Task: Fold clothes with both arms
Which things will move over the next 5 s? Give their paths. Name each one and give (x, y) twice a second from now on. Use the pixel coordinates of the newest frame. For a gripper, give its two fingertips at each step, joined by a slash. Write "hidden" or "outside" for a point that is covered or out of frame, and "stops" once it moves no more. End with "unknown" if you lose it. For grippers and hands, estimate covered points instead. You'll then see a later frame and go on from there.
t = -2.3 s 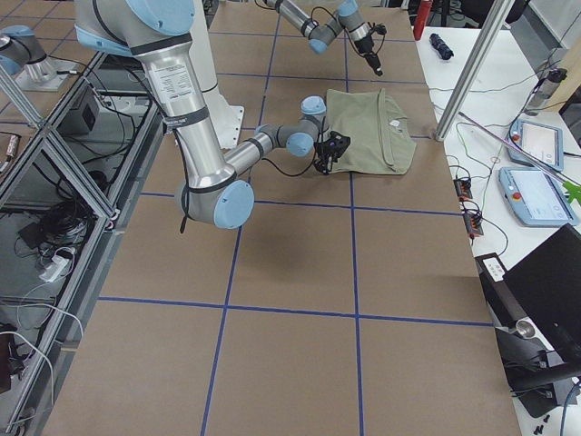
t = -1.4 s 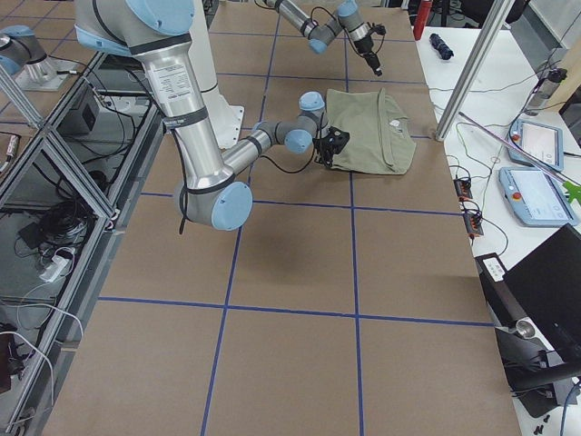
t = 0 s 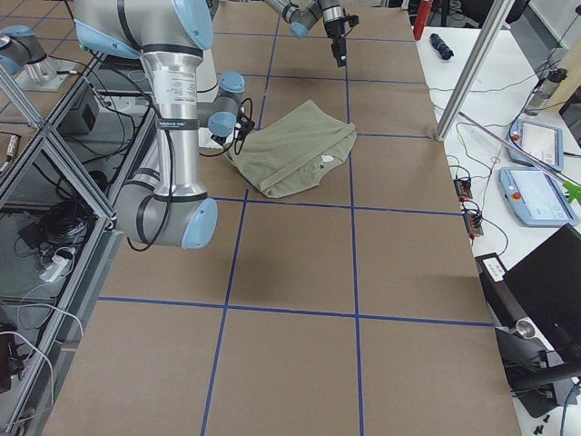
olive green shirt: (293, 150) (293, 150) (293, 150) (293, 150) (293, 150) (304, 145) (316, 140) (327, 134) (333, 133) (338, 133) (338, 133)
robot's left gripper: (341, 69)/(344, 68) (327, 77)/(331, 77) (313, 93)/(317, 94) (305, 104)/(310, 106) (305, 104)/(309, 106) (308, 104)/(309, 105) (325, 97)/(325, 97) (372, 93)/(372, 93) (392, 96)/(392, 96) (362, 79)/(366, 79) (349, 71)/(352, 70)
robot's right gripper: (223, 143)/(222, 144) (233, 134)/(222, 145) (271, 123)/(256, 138) (287, 125)/(272, 141) (288, 127)/(273, 143) (288, 128)/(273, 143) (290, 127)/(275, 143) (297, 126)/(283, 143) (302, 127)/(288, 144) (297, 133)/(287, 149) (290, 130)/(289, 144)

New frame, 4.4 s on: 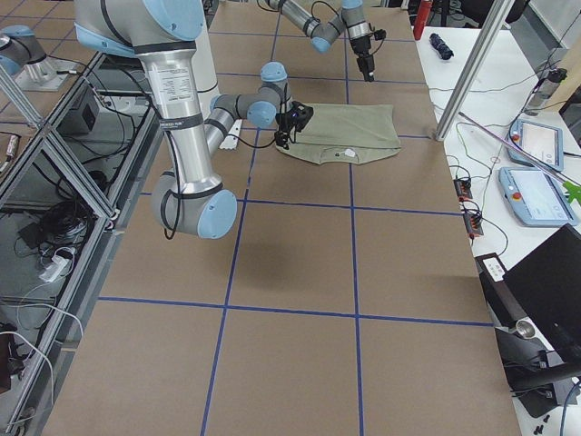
robot's left gripper: (367, 82)/(371, 82) (350, 71)/(353, 70) (348, 71)/(351, 70) (348, 71)/(351, 70) (347, 71)/(351, 70) (347, 71)/(350, 70) stops
robot's right gripper: (298, 133)/(287, 149) (291, 130)/(289, 144) (292, 130)/(293, 143) (293, 129)/(295, 141) (290, 132)/(292, 143) (287, 134)/(289, 144) (285, 135)/(287, 145) (284, 138)/(286, 148) (274, 151)/(278, 162) (280, 141)/(285, 152) (302, 129)/(307, 140)

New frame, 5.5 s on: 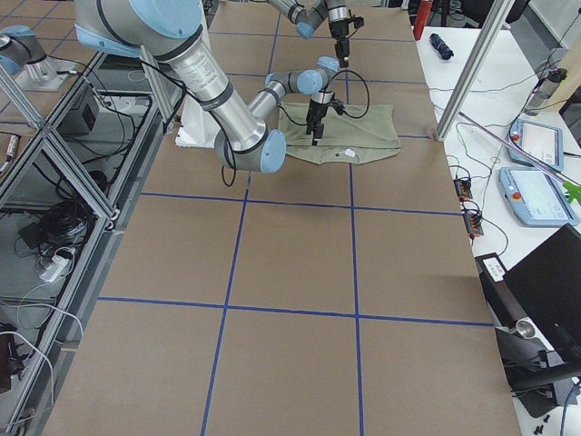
robot's right gripper: (308, 135)/(314, 145) (313, 144)/(319, 154) (311, 157)/(318, 168) (331, 137)/(338, 147) (339, 138)/(346, 149) (340, 141)/(346, 152) (343, 148)/(348, 158) (348, 154)/(354, 165) (336, 139)/(336, 151) (314, 132)/(305, 144) (297, 135)/(282, 146)

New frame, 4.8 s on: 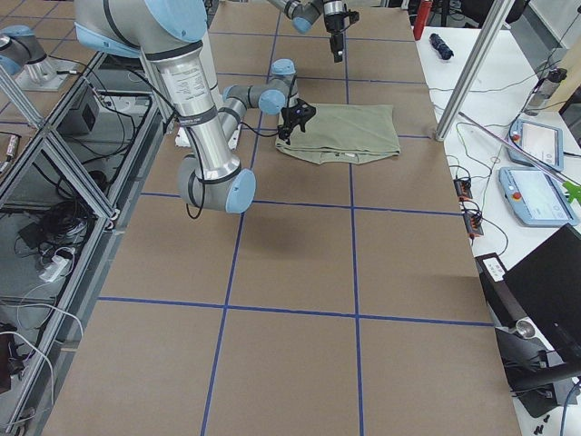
robot's left gripper: (337, 64)/(340, 63) (337, 64)/(340, 63) (337, 64)/(340, 63) (337, 63)/(340, 62) (337, 63)/(341, 62) (322, 75)/(327, 74) (291, 97)/(297, 97) (280, 103)/(286, 104) (276, 106)/(281, 107) (273, 108)/(277, 109) (275, 108)/(275, 108)
robot's right gripper: (303, 133)/(289, 145) (292, 137)/(277, 148) (290, 142)/(277, 152) (284, 149)/(282, 150) (285, 146)/(285, 147) stops

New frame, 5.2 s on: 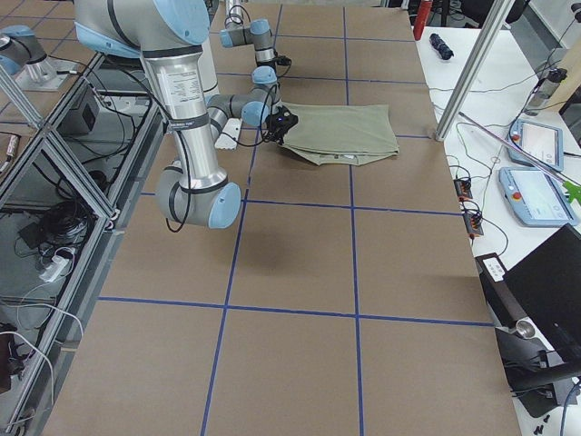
olive green shirt: (336, 133) (323, 131) (321, 131) (326, 131) (331, 131) (336, 131) stops
robot's left gripper: (274, 105)/(274, 105) (259, 97)/(259, 98) (253, 88)/(253, 88) (281, 76)/(281, 76) (317, 78)/(317, 78) (337, 81)/(337, 81) (348, 86)/(348, 86) (365, 90)/(367, 90) (370, 81)/(373, 83) (369, 55)/(369, 58) (371, 22)/(368, 26)
robot's right gripper: (281, 144)/(281, 145) (268, 137)/(267, 137) (262, 128)/(262, 128) (296, 120)/(296, 121) (329, 123)/(328, 123) (353, 129)/(352, 130) (361, 134)/(360, 135) (377, 145)/(372, 151) (400, 151)/(391, 169) (403, 187)/(400, 208) (400, 219)/(403, 244)

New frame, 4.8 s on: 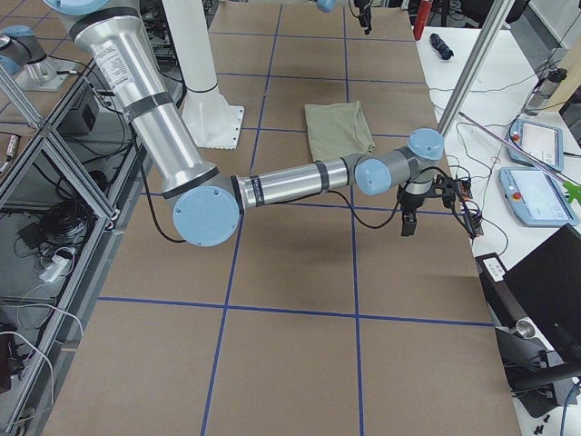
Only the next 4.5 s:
robot's left gripper: (370, 33)/(367, 37) (369, 6)/(366, 11) outside outside outside outside stops
robot's right gripper: (404, 210)/(405, 234) (385, 231)/(390, 258) (365, 237)/(368, 265) (358, 239)/(360, 268) (346, 248)/(346, 277) (340, 258)/(339, 288) stops

